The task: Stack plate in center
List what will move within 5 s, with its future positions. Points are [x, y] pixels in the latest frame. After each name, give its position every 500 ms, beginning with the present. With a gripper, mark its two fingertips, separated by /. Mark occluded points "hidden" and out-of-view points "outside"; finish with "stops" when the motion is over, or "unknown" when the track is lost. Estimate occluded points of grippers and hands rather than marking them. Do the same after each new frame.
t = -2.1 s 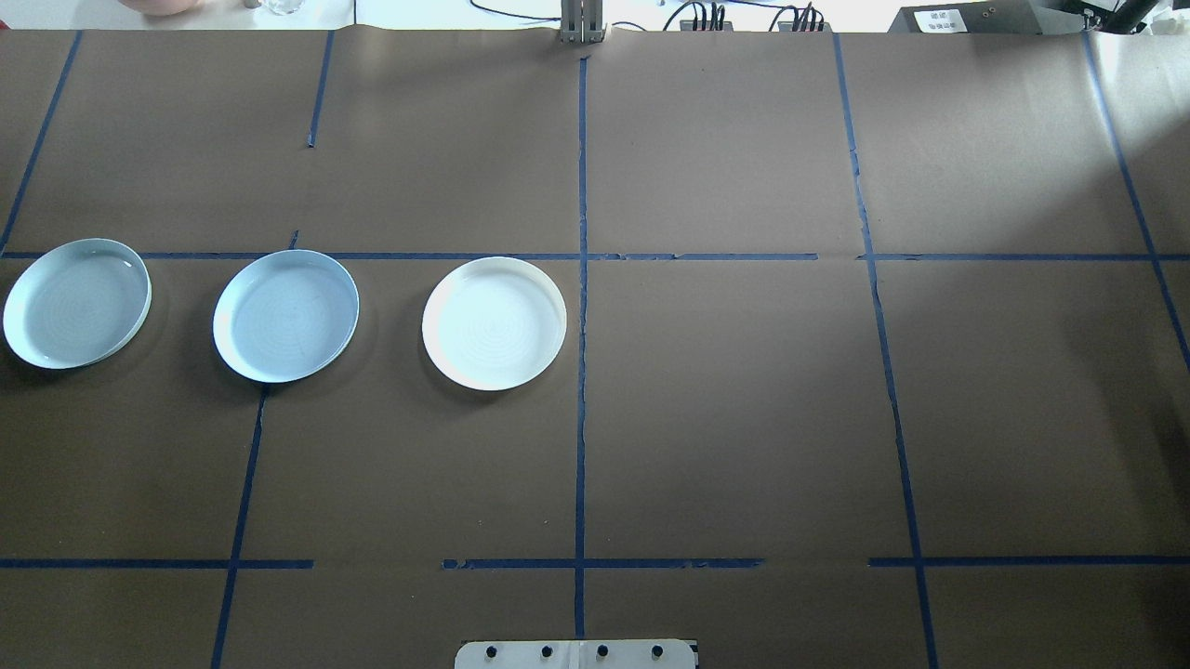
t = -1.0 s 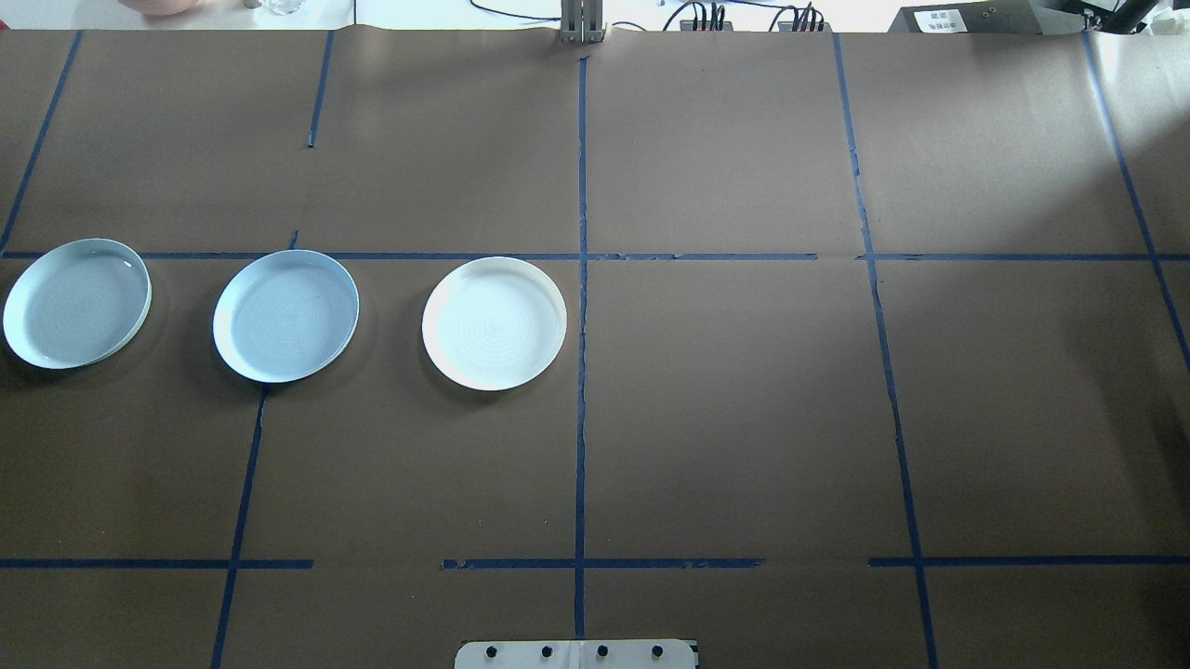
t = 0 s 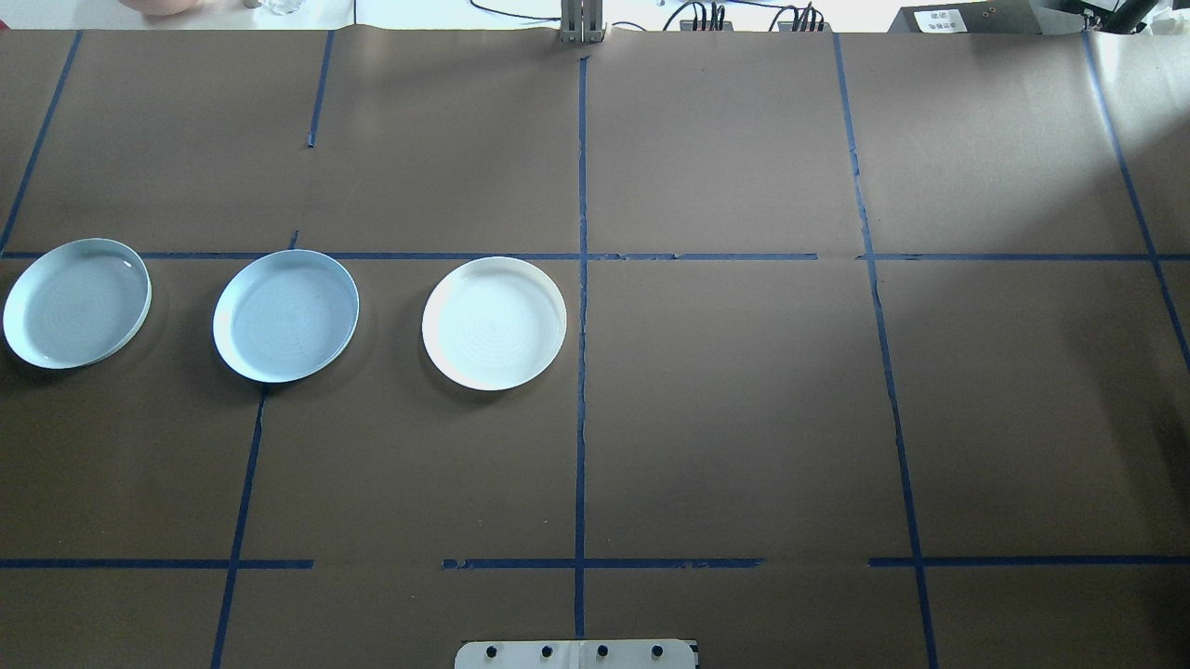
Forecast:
pale blue plate: [76, 303] [76, 303] [76, 303] [76, 305] [69, 317] [77, 302] [132, 273] [227, 270] [286, 281] [286, 293] [278, 307]
black robot gripper: outside [23, 294]/[0, 303] [33, 308]/[3, 315] [25, 312]/[8, 316] [19, 310]/[11, 314] outside [76, 269]/[68, 272] [170, 266]/[162, 268] [229, 278]/[221, 279] [227, 289]/[220, 291] [219, 303]/[212, 305]

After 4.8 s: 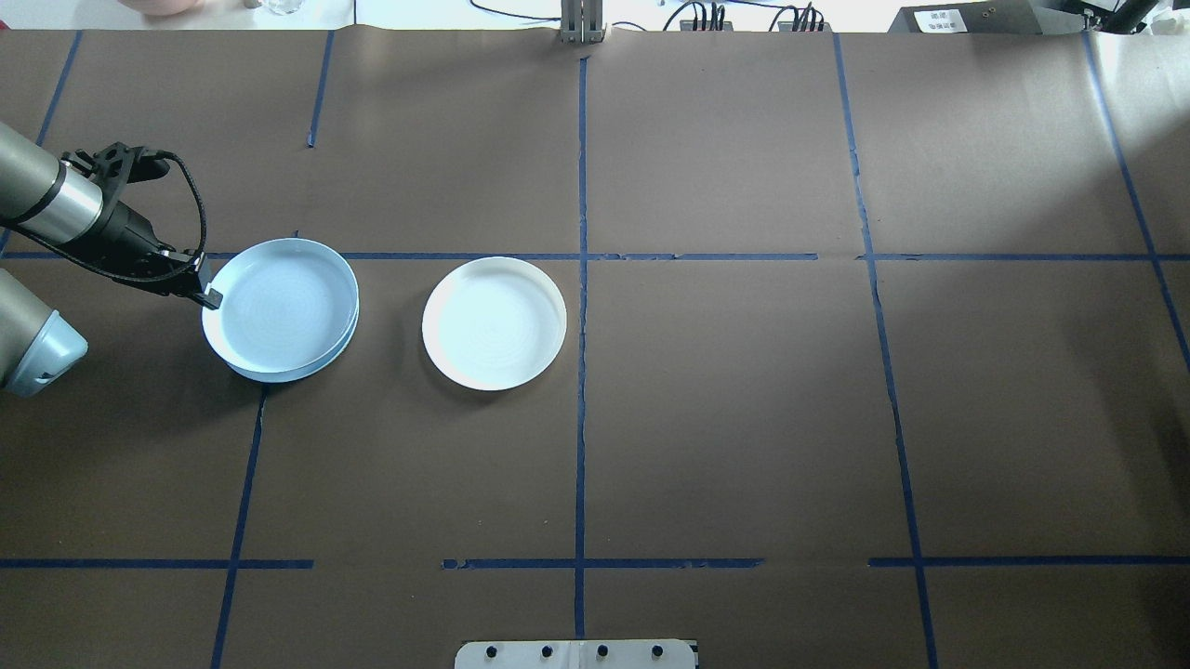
black robot gripper: [221, 301]/[214, 303] [215, 307]/[208, 309] [214, 308]/[206, 310] [215, 307]/[208, 309] [218, 303]/[210, 307] [228, 303]/[205, 309] [244, 292]/[200, 300] [305, 260]/[260, 269] [379, 274]/[334, 288] [436, 299]/[390, 314] [453, 315]/[409, 328]

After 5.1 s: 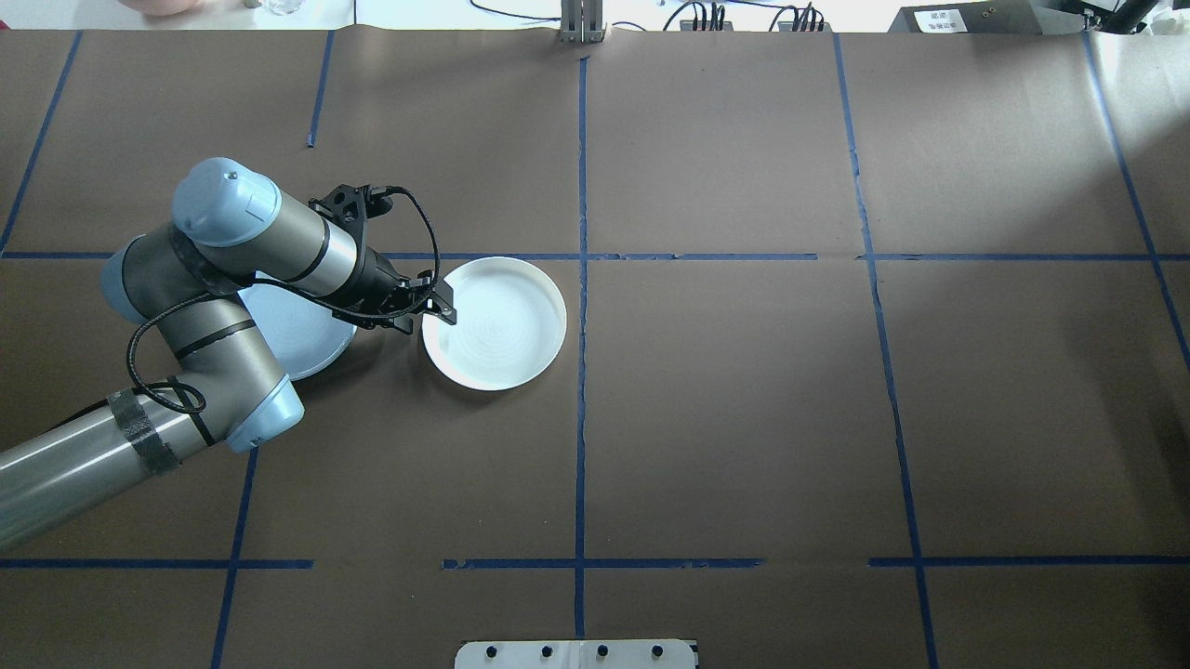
white plate: [495, 323] [496, 323] [503, 319] [462, 270] [342, 265] [278, 294] [268, 304] [270, 301] [277, 304] [286, 313] [285, 314]
black robot gripper: [456, 318]/[413, 331] [449, 324]/[422, 332] [442, 325]/[434, 328] [398, 277]/[390, 281] [275, 265]/[267, 269] [209, 289]/[202, 294] [200, 298]/[194, 304] [202, 296]/[195, 301] [208, 294]/[195, 299] [218, 290]/[186, 297] [176, 264]/[124, 267]

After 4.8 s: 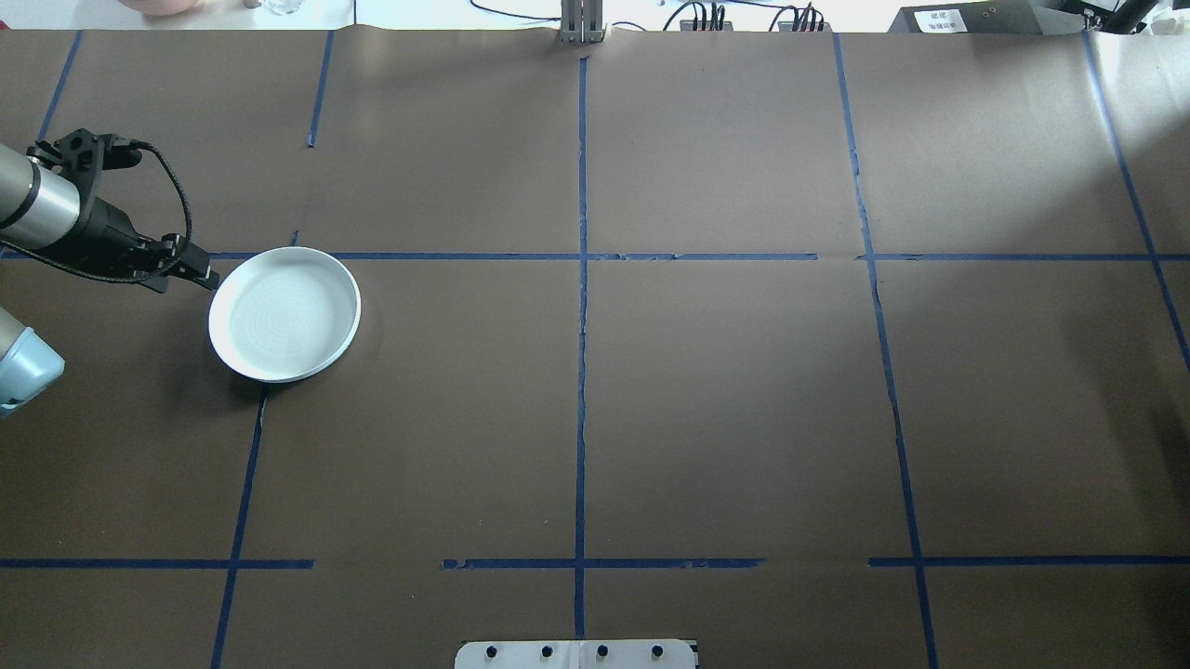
black robot gripper: [218, 282]/[167, 288] [100, 230]/[43, 229] outside outside outside outside outside outside outside outside outside

